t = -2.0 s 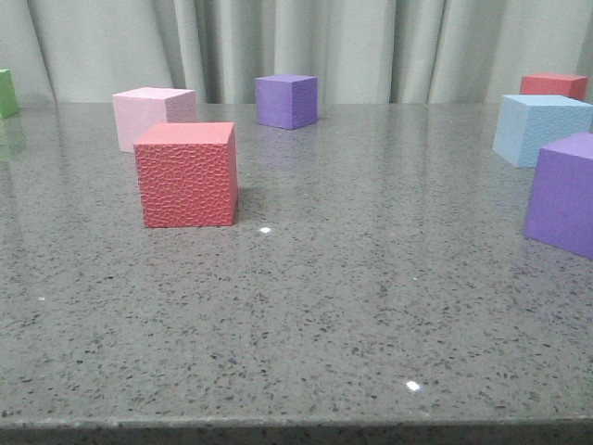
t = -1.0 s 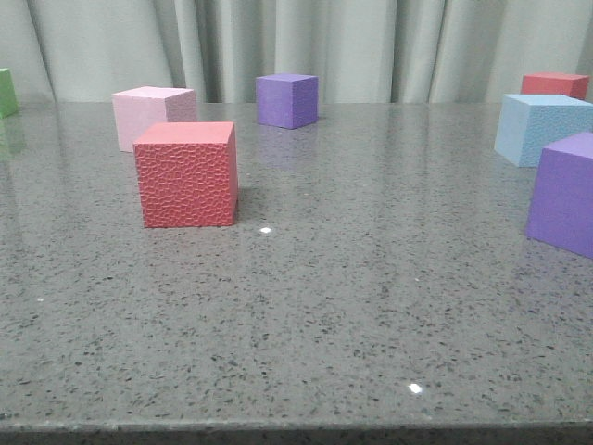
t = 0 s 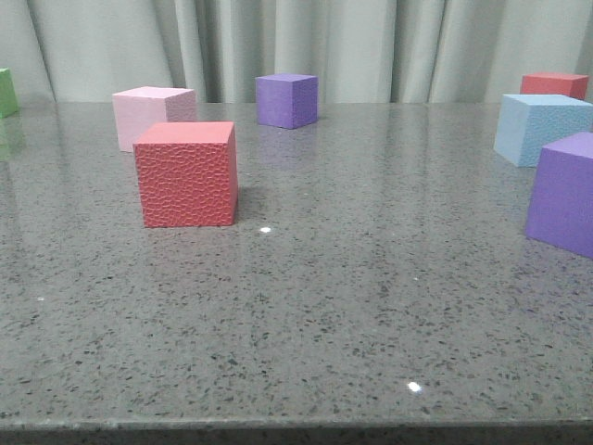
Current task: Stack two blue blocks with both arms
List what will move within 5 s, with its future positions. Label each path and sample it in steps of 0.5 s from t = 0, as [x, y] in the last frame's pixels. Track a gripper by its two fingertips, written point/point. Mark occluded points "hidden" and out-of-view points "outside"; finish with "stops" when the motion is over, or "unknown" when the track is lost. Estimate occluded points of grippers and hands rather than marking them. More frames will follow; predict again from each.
light blue block: [543, 130] [543, 130] [543, 130] [543, 130] [543, 130] [533, 117] [508, 87] [407, 59] [309, 90] [291, 123] [287, 128]
robot's right gripper: outside outside outside outside [517, 58]/[583, 61] [503, 113]/[565, 116] [503, 105]/[556, 107] [357, 12]/[407, 21] [273, 79]/[321, 91] [258, 78]/[317, 96] [265, 17]/[330, 37]

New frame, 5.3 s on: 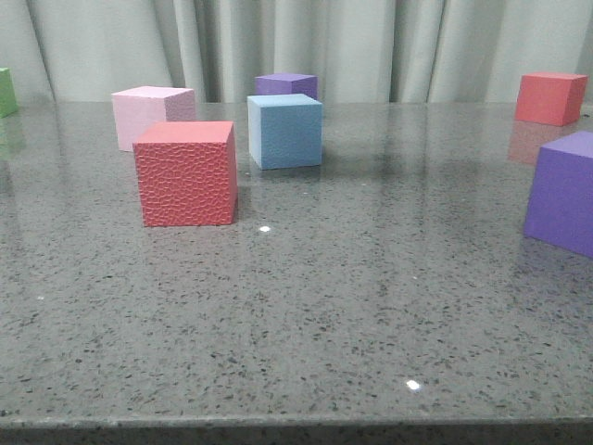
light blue block: hidden hidden hidden hidden hidden [58, 0] [182, 0] [271, 45] [268, 44] [273, 58] [277, 70]
robot's left gripper: outside outside outside outside outside outside outside [242, 32]/[287, 9] [239, 30]/[285, 9] [233, 28]/[288, 3] outside

